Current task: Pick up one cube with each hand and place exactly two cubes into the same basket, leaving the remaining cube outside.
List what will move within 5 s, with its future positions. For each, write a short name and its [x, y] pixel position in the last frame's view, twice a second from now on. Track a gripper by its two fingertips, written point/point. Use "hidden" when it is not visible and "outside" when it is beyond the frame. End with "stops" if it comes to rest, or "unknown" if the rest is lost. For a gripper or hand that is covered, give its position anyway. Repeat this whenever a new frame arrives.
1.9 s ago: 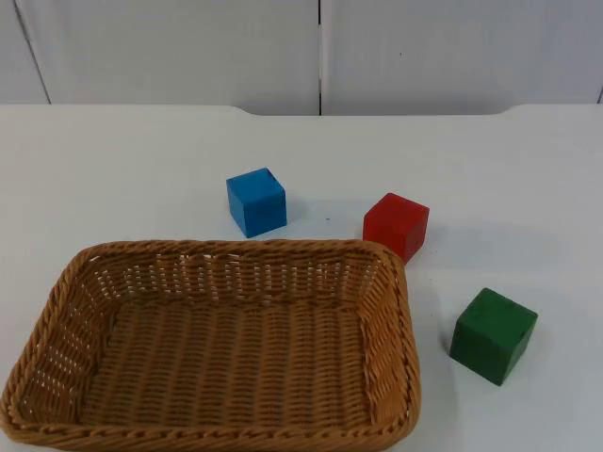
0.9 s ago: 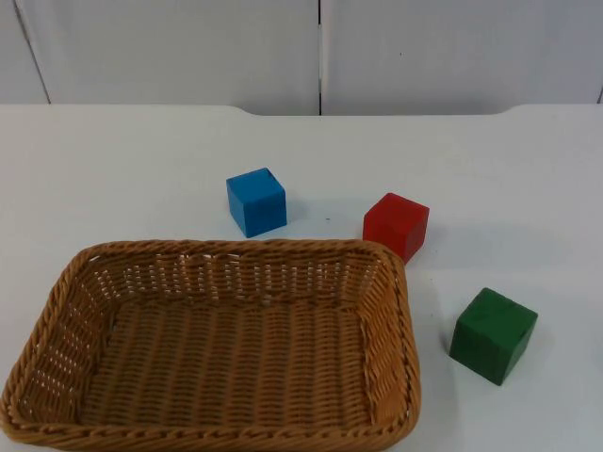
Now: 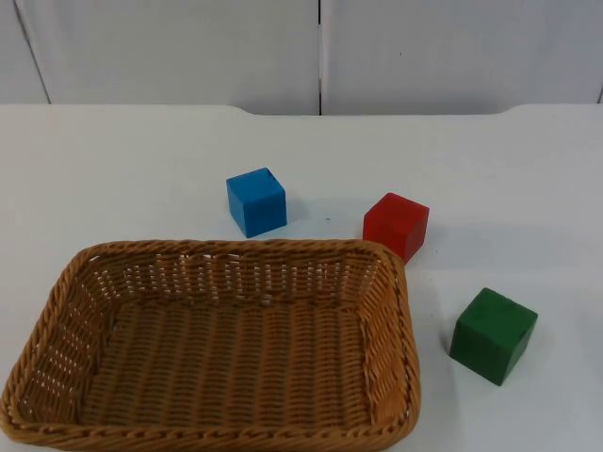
robot's left gripper: outside outside outside outside/[34, 39] [58, 75]/[149, 72] [133, 103]/[212, 108] [198, 110]/[264, 129] [228, 128]/[275, 164] [237, 150]/[274, 191] [235, 156]/[267, 202] [236, 172]/[265, 218]
robot's right gripper: outside outside outside outside [593, 325]/outside [556, 327]/outside [537, 358]/[600, 303] [516, 358]/[573, 302] [499, 358]/[550, 299] [483, 367]/[531, 308] [474, 352]/[523, 294]

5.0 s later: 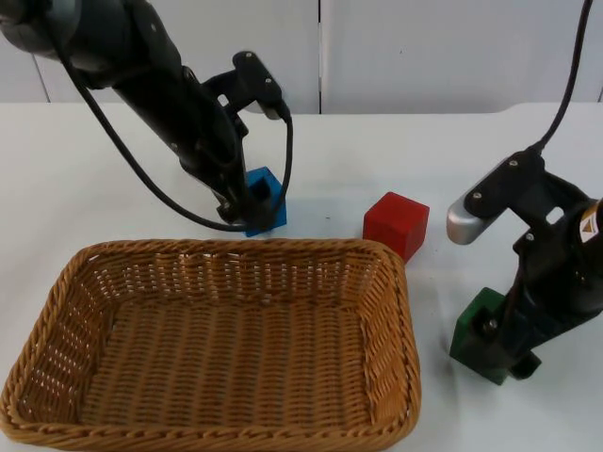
blue cube: [256, 202] [255, 193] [254, 184] [267, 146] [277, 114] [276, 103] [244, 117] [206, 118] [155, 149] [89, 212] [97, 250]
green cube: [494, 336] [503, 326] [512, 316] [533, 247] [551, 187] [552, 169] [554, 161] [555, 159] [550, 161] [523, 175] [381, 228]
robot's left gripper: [236, 172]/[265, 218] [237, 177]/[261, 214] [242, 175]/[259, 201] [258, 113]/[278, 137] [261, 108]/[282, 127] [261, 93]/[285, 111] [228, 105]/[255, 127] [184, 107]/[217, 131] [127, 137]/[167, 162] [56, 203]/[103, 221] [65, 233]/[115, 243]
robot's right gripper: [474, 352]/[523, 294] [481, 344]/[517, 303] [495, 333]/[521, 303] [525, 226]/[559, 197] [545, 202]/[586, 179] [544, 178]/[587, 158] [545, 165]/[588, 147] [546, 162]/[590, 145] [540, 160]/[585, 146] [506, 175]/[548, 163] [344, 215]/[380, 196]

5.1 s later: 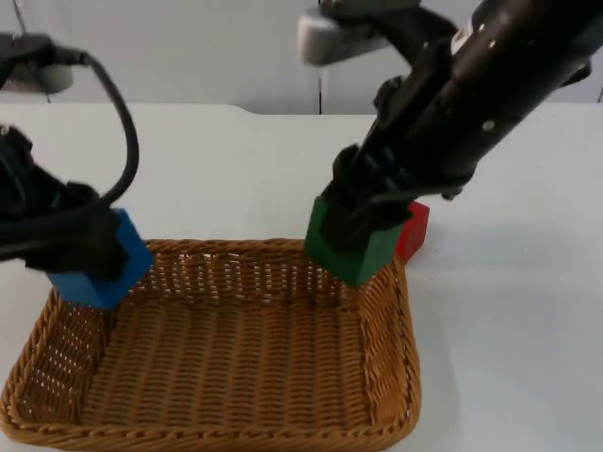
blue cube: [99, 258] [122, 286] [138, 323] [133, 351] [134, 357] stops
green cube: [352, 238] [343, 246] [297, 312] [295, 318] [285, 330] [281, 334] stops
robot's left gripper: [63, 251]/[113, 261] [81, 284]/[130, 292] [101, 315]/[148, 327] [98, 343]/[144, 356] [97, 345]/[147, 358] [92, 309]/[155, 324] [40, 112]/[117, 127] outside/[57, 12] outside outside outside
robot's right gripper: [335, 232]/[370, 211] [323, 244]/[358, 223] [279, 304]/[312, 277] [276, 317]/[309, 290] [276, 320]/[311, 292] [258, 253]/[302, 222] [261, 51]/[316, 27] outside outside [522, 38]/outside outside

